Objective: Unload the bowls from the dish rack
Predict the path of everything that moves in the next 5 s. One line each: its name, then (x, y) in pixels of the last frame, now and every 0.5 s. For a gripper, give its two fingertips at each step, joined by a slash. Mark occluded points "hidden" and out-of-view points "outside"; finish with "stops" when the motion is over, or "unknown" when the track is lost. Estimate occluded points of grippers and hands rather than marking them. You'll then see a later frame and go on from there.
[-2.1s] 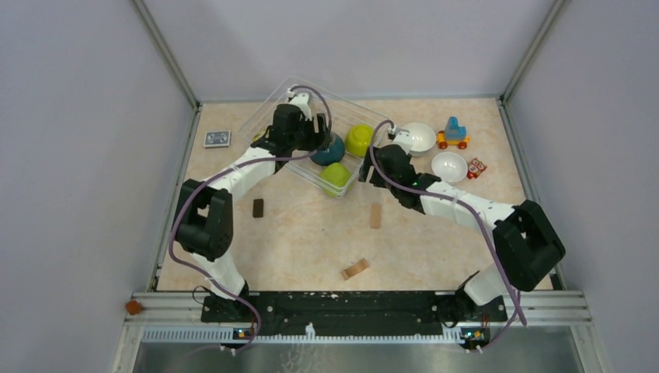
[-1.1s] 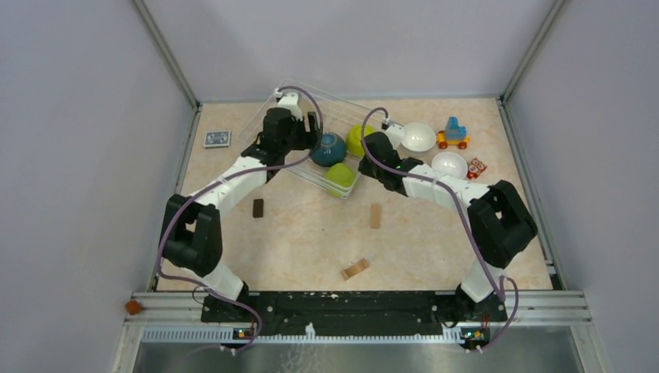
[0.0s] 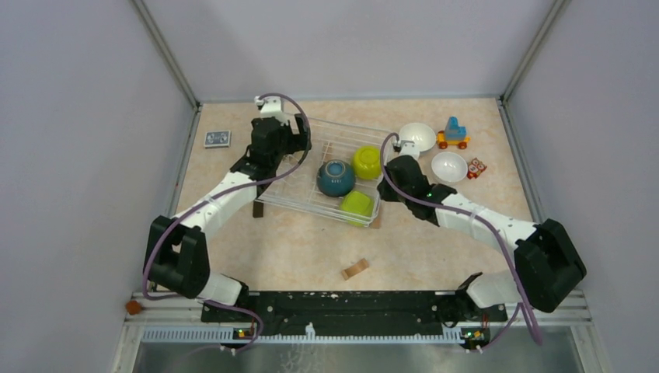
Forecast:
robot's left gripper: (281, 134)/(308, 132) (288, 129)/(315, 132) (290, 119)/(316, 128) (293, 135)/(318, 146) (284, 138)/(309, 148) (285, 137)/(309, 147) (278, 136)/(302, 144) (274, 134)/(297, 140) (268, 134)/(283, 138) (273, 136)/(275, 136) (271, 132)/(271, 132)
robot's right gripper: (380, 187)/(381, 187) (370, 185)/(389, 183) (368, 182)/(396, 180) (368, 181)/(396, 181) (369, 185)/(396, 185) (369, 186)/(396, 186) (368, 185)/(395, 185) (369, 185)/(394, 185) (368, 185)/(394, 185) (368, 185)/(394, 185) (370, 174)/(396, 174)

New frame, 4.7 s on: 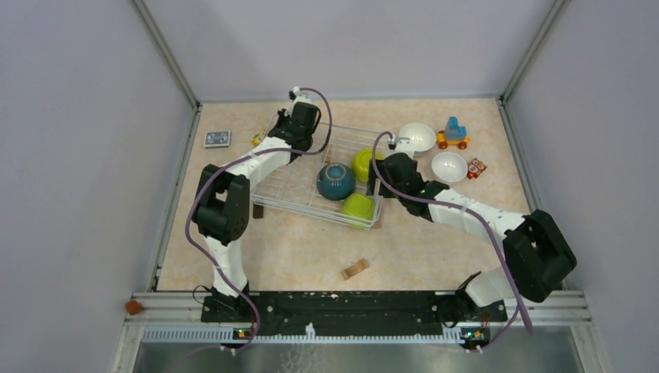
white wire dish rack: (321, 171) (321, 171) (329, 171) (329, 171) (329, 171) (321, 165) (312, 159) stops
dark teal bowl: (336, 181) (336, 181) (342, 177) (344, 176) (345, 175) (336, 172) (327, 169) (326, 169) (326, 169) (326, 169) hidden
round yellow-green bowl: (368, 165) (368, 165) (377, 164) (379, 164) (380, 164) (371, 159) (360, 154) (359, 154) hidden hidden hidden
square lime green bowl: (358, 210) (358, 210) (362, 207) (362, 208) (362, 210) (354, 205) (344, 200) stops
cream white bowl: hidden hidden (295, 120) (313, 122) (332, 125) (332, 139) (330, 155) (356, 172) (383, 181) (395, 183) (407, 182)
robot's left gripper: (271, 134)/(271, 134) (273, 131)/(273, 131) (289, 113)/(289, 113) (290, 113)/(290, 113) (310, 116)/(310, 116) (314, 147)/(314, 147) (308, 149)/(308, 149) (339, 161)/(339, 161) (375, 170)/(375, 170) (380, 172)/(380, 172) (369, 155)/(394, 167)
robot's right gripper: (369, 182)/(394, 182) (372, 173)/(398, 173) (377, 168)/(403, 169) (379, 171)/(406, 171) (387, 176)/(413, 179) (360, 179)/(384, 180) (354, 170)/(380, 169) (388, 167)/(416, 166) (401, 178)/(423, 176) (413, 180)/(420, 181) (428, 183)/(428, 183)

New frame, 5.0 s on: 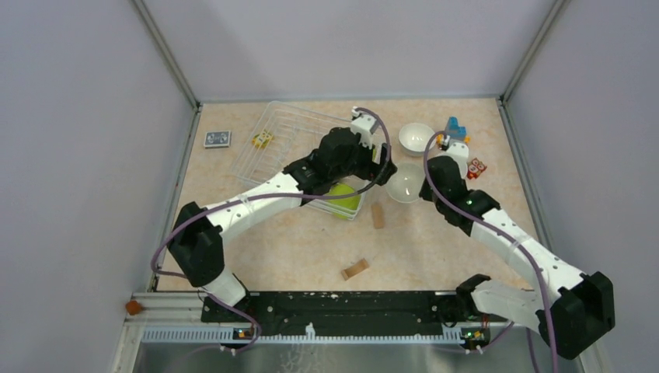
robot's left gripper: (371, 156)/(395, 168) (338, 148)/(365, 157) (325, 147)/(353, 156) (318, 148)/(347, 156) (311, 162)/(333, 165) (301, 168)/(318, 167) (301, 167)/(313, 165) (302, 172)/(314, 170) (306, 168)/(318, 167) (306, 166)/(318, 164) (303, 171)/(315, 168)
robot's right gripper: (427, 183)/(428, 183) (429, 187)/(430, 187) (424, 172)/(430, 176) (420, 160)/(435, 167) (402, 156)/(421, 159) (356, 156)/(373, 153) (334, 154)/(349, 151) (331, 161)/(340, 159) (338, 158)/(343, 158) (332, 164)/(353, 164) (327, 161)/(349, 168)

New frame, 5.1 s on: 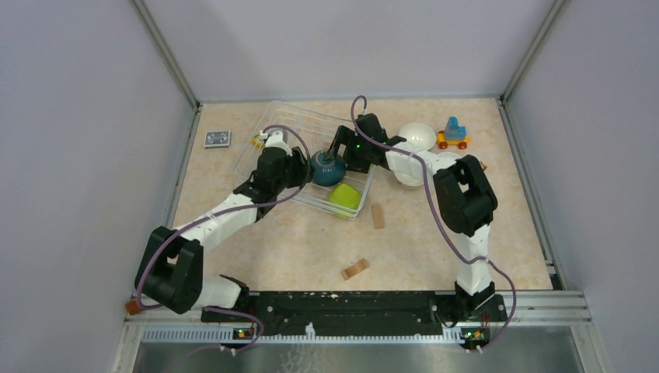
dark teal bowl: (327, 168) (321, 166) (317, 167) (315, 171) (318, 167) (328, 161) (325, 161) (317, 166) (313, 171) stops
round yellow-green bowl: (358, 155) (352, 153) (348, 152) stops
robot's left gripper: (301, 171)/(314, 168) (298, 173)/(311, 170) (299, 175)/(312, 172) (295, 176)/(308, 173) (290, 175)/(304, 171) (290, 175)/(303, 172) (276, 178)/(291, 172) (272, 181)/(287, 174) stops
robot's right gripper: (325, 159)/(346, 169) (322, 158)/(341, 170) (316, 157)/(333, 171) (315, 157)/(328, 169) (319, 156)/(335, 165) (327, 149)/(348, 148) (318, 160)/(338, 148) (305, 173)/(325, 158) (306, 183)/(318, 172) (304, 188)/(314, 176) (317, 164)/(335, 154)

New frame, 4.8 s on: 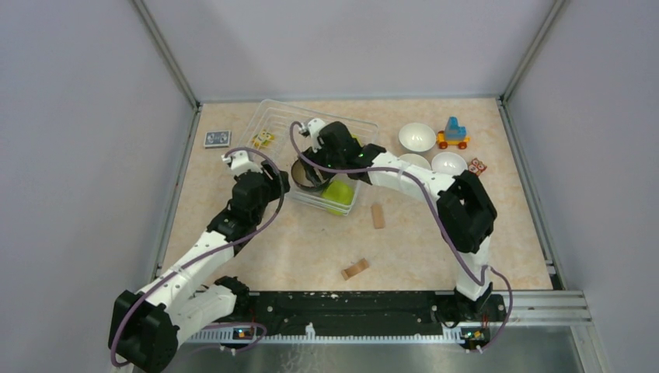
dark teal bowl: (311, 173) (311, 173) (315, 170) (327, 163) (374, 144) (409, 153) (445, 170) (466, 190) (462, 197) stops
robot's left gripper: (270, 180)/(286, 173) (271, 180)/(287, 173) (270, 180)/(287, 173) (271, 181)/(287, 174) (280, 181)/(298, 174) (285, 181)/(303, 175) (287, 180)/(306, 175) (288, 181)/(308, 176) (289, 182)/(309, 178) (292, 182)/(313, 179) (297, 183)/(317, 182)
robot's right gripper: (308, 176)/(324, 163) (325, 161)/(342, 155) (326, 168)/(327, 168) (340, 154)/(341, 153) (402, 140)/(403, 140) (432, 152)/(433, 153) (468, 179)/(469, 180) (480, 207)/(481, 208) (475, 214)/(476, 216) (475, 202)/(481, 217) (478, 187)/(489, 211)

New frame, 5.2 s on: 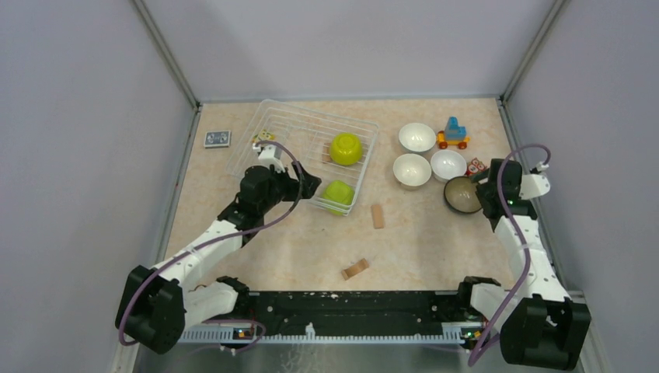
robot's left gripper: (299, 181)/(319, 179) (299, 181)/(320, 180) (313, 183)/(334, 183) (318, 161)/(340, 162) (321, 157)/(340, 157) (323, 152)/(345, 148) (326, 150)/(346, 144) (333, 146)/(345, 140) (333, 147)/(349, 138) (331, 145)/(347, 136) (336, 150)/(352, 142)
robot's right gripper: (480, 179)/(492, 204) (442, 156)/(464, 175) (428, 158)/(453, 171) (413, 165)/(434, 172) (408, 163)/(429, 167) (406, 163)/(427, 166) (411, 162)/(433, 165) stops

